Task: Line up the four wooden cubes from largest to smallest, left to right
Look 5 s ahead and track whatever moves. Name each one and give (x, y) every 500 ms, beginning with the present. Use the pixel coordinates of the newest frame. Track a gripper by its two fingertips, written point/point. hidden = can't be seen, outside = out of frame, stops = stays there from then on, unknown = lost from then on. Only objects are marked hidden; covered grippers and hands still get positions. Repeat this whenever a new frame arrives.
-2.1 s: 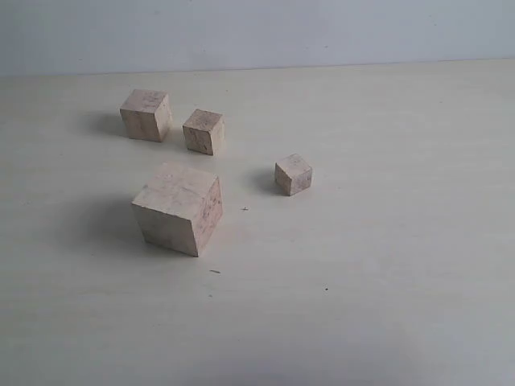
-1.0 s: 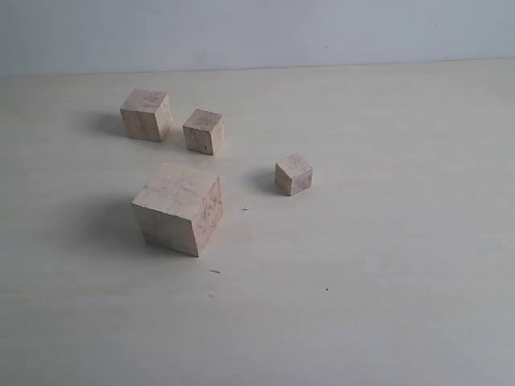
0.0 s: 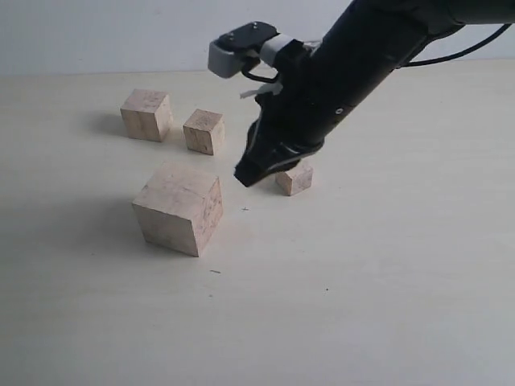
largest wooden cube: (178, 209) (178, 209) (178, 209) (178, 209) (178, 209) (177, 208) (167, 195) (153, 173) (157, 170) (160, 176) (161, 179)
robot's right gripper: (240, 178)/(240, 178) (215, 130)/(216, 130) (176, 153)/(216, 101) (156, 212)/(190, 150) (167, 226)/(199, 166) (173, 230)/(198, 181) (148, 178)/(162, 124) (150, 165)/(154, 119) (159, 177)/(162, 133) (165, 187)/(170, 147) (164, 188)/(171, 151)

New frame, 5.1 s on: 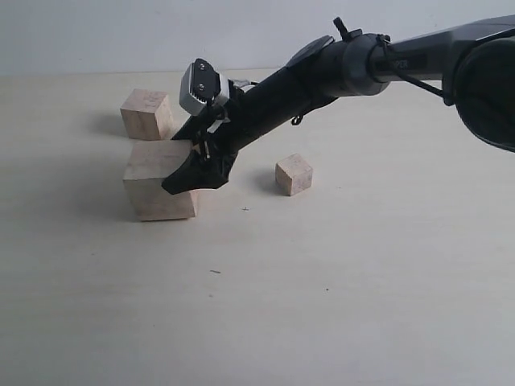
robot's right gripper: (165, 188)/(172, 150) (147, 153)/(159, 103) (138, 72)/(172, 24) (140, 56)/(179, 17) (147, 79)/(184, 46) (125, 92)/(161, 57) (143, 111)/(174, 79) (153, 113)/(181, 82) (153, 121)/(180, 89) (129, 113)/(159, 77) (132, 113)/(163, 79)

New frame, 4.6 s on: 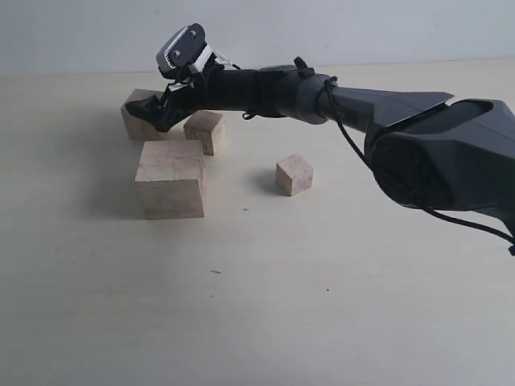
second-largest wooden cube: (146, 115) (146, 115) (146, 115) (145, 115) (148, 114) (155, 111) (182, 103) (233, 135) (247, 173) (236, 187) (229, 190)
robot's right gripper: (129, 107)/(161, 73) (133, 116)/(164, 82) (136, 121)/(166, 89) (141, 114)/(163, 91) (140, 110)/(161, 85) (142, 98)/(160, 71) (151, 67)/(167, 37) (223, 122)/(228, 90) (227, 180)/(226, 146) (207, 182)/(208, 149) (205, 174)/(206, 139)

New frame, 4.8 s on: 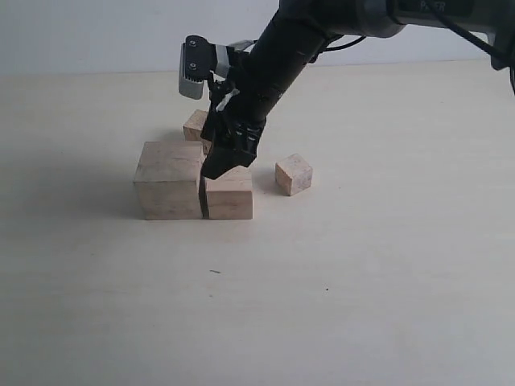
second-smallest wooden cube: (204, 132) (204, 132) (204, 132) (204, 132) (204, 132) (204, 132) (204, 132) (204, 132) (214, 114) (225, 97) (241, 103)
robot's right gripper: (205, 175)/(206, 140) (229, 143)/(235, 113) (273, 172)/(280, 152) (256, 173)/(267, 154) (237, 124)/(250, 105) (205, 98)/(238, 69) (192, 109)/(219, 82) (197, 127)/(218, 99) (199, 135)/(220, 105) (203, 136)/(217, 116) (276, 115)/(282, 93)

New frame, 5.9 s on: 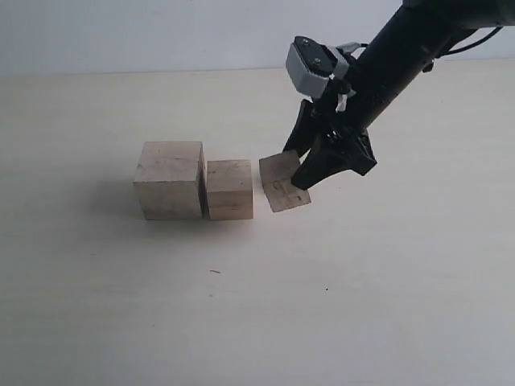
second-smallest wooden cube: (284, 181) (285, 184) (280, 188) (270, 189) (270, 184) (269, 186) (267, 184) (261, 185) stops
smallest wooden cube: hidden hidden (296, 174) (300, 173) (303, 171) (304, 171) stops
robot's right gripper: (296, 186)/(287, 158) (287, 209)/(280, 181) (293, 195)/(286, 168) (282, 196)/(278, 168) (280, 190)/(277, 163) (280, 193)/(277, 167) (278, 191)/(275, 164) (271, 192)/(269, 165) (269, 185)/(269, 152) (293, 146)/(302, 119) (324, 157)/(341, 133)

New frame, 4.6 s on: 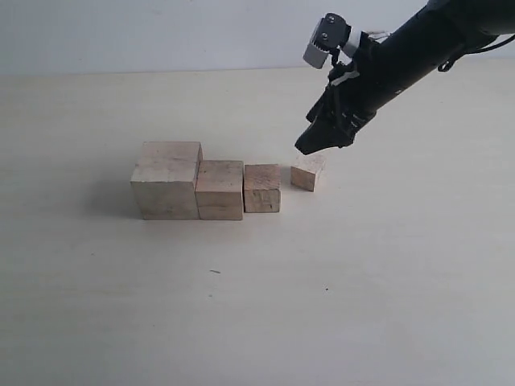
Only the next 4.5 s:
largest wooden cube: (167, 180) (167, 180) (167, 180) (167, 180) (167, 180) (167, 180) (160, 181) (156, 181) stops
second-largest wooden cube: (220, 190) (220, 190) (220, 190) (220, 190) (220, 190) (220, 190) (213, 190) (209, 189) stops
second-smallest wooden cube: (262, 188) (262, 188) (262, 188) (262, 188) (262, 188) (262, 188) (255, 188) (251, 187) stops
smallest wooden cube: (308, 170) (308, 170) (308, 170) (308, 170) (307, 175) (304, 187) (286, 191) (282, 190) stops
robot's right gripper: (298, 148)/(309, 122) (328, 156)/(347, 131) (305, 152)/(329, 128) (298, 169)/(319, 145) (303, 180)/(316, 164) (307, 198)/(305, 175) (287, 204)/(285, 181) (282, 203)/(281, 180) (279, 210)/(278, 174) (293, 127)/(303, 121)

